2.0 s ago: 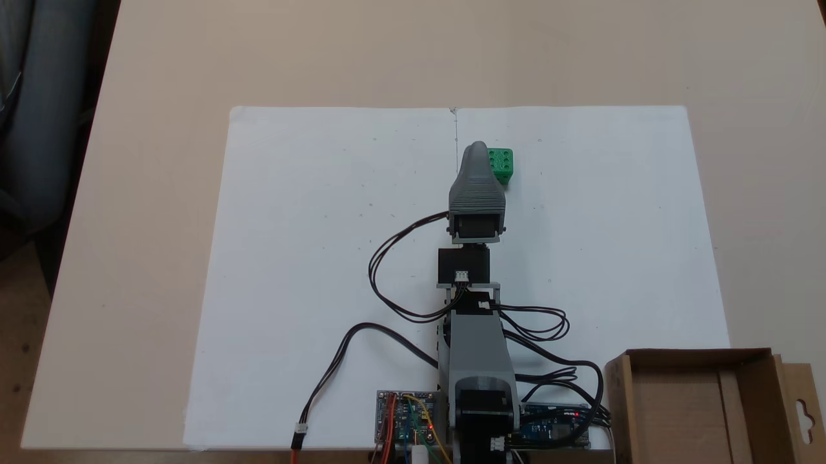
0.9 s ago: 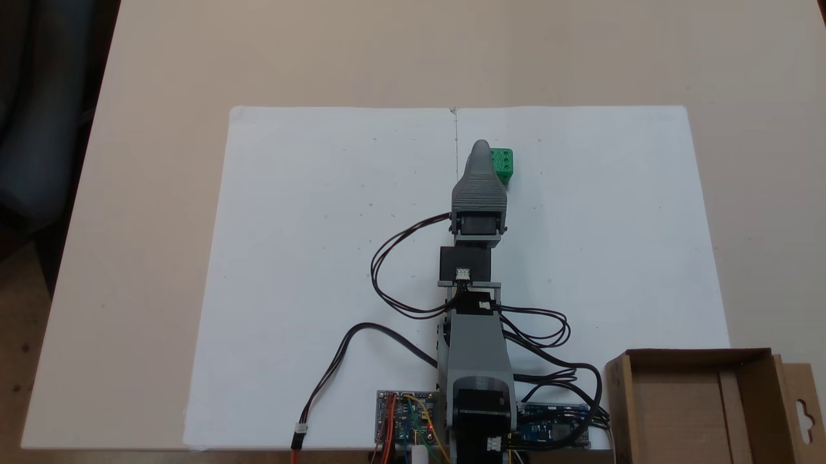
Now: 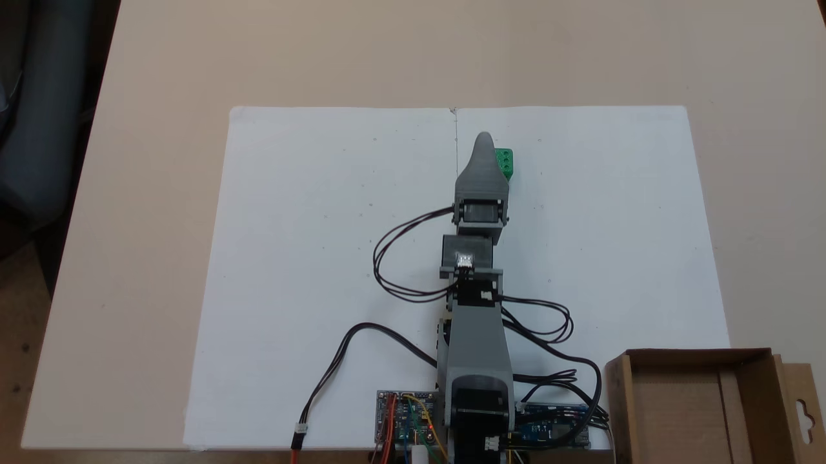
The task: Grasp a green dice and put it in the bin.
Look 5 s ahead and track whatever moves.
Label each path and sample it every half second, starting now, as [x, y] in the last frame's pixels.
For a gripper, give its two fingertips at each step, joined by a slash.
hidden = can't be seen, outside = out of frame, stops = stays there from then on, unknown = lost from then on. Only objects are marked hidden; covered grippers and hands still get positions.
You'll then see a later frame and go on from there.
gripper: [484, 134]/[478, 143] [481, 68]/[475, 103] [476, 34]/[471, 91] [448, 124]/[452, 183] [486, 92]/[481, 150] [503, 79]/[497, 136] [504, 74]/[501, 129] [498, 77]/[501, 130] [506, 76]/[507, 128] [519, 80]/[512, 129] [518, 79]/[510, 128]

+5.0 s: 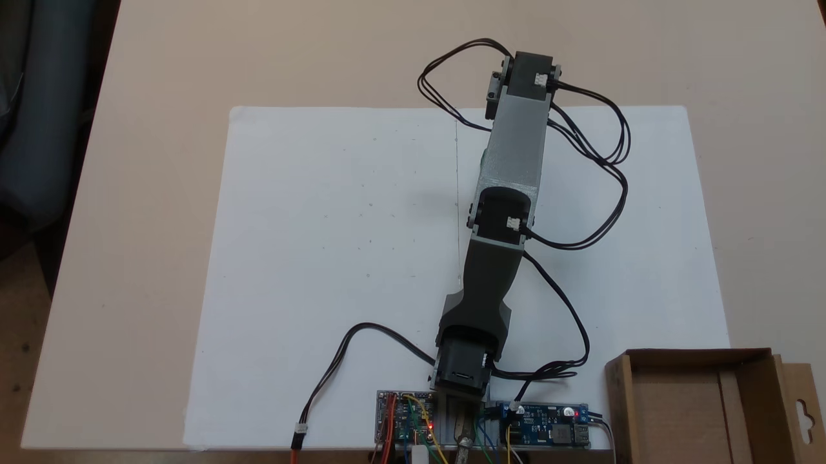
gripper: [518, 79]/[510, 128] [516, 80]/[510, 128] [513, 79]/[511, 129] [507, 87]/[506, 135] [506, 89]/[505, 136] [506, 91]/[504, 137] [500, 95]/[500, 140] [493, 99]/[494, 144] [492, 100]/[493, 144] [491, 110]/[491, 151] [495, 105]/[495, 144]

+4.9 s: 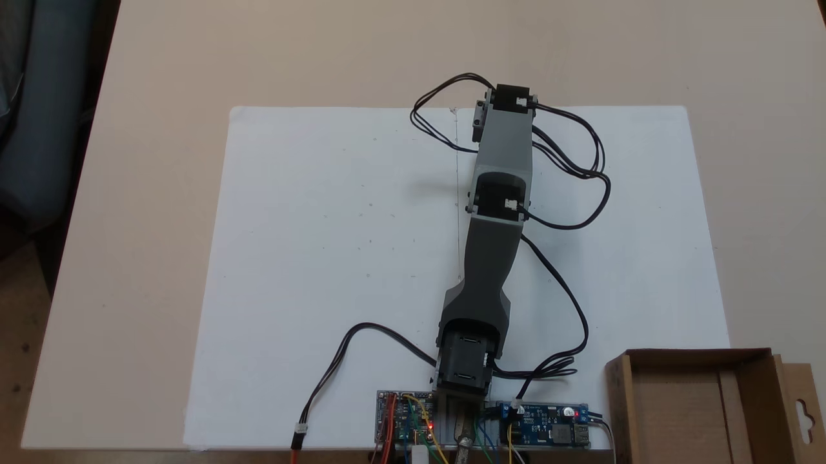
gripper: [495, 103]/[495, 144] [496, 105]/[495, 144] [498, 112]/[497, 147] [495, 128]/[495, 149] [490, 101]/[489, 125] [588, 45]/[579, 72] [799, 185]/[770, 203] outside/[814, 354] outside/[801, 398] outside/[786, 397] outside/[778, 209]

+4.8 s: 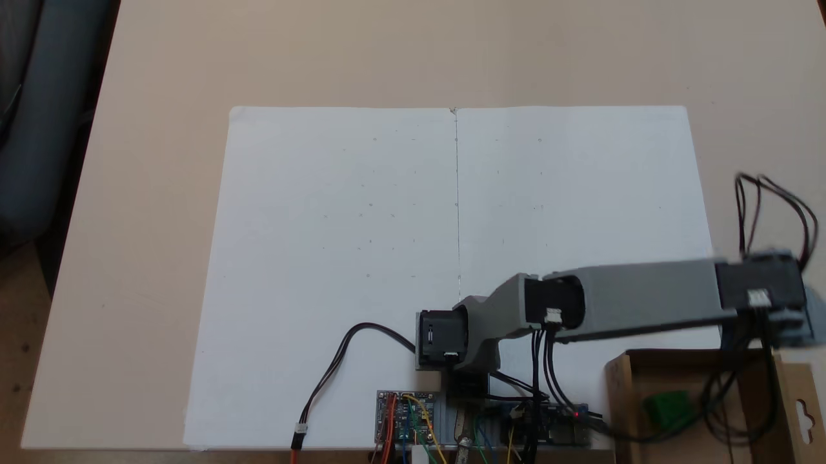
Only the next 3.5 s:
gripper: outside/[808, 328] [734, 3]/[689, 56] outside/[533, 16] outside/[491, 33] [474, 38]/[477, 77] [468, 122]/[471, 150] [470, 147]/[473, 160] [470, 157]/[473, 155]

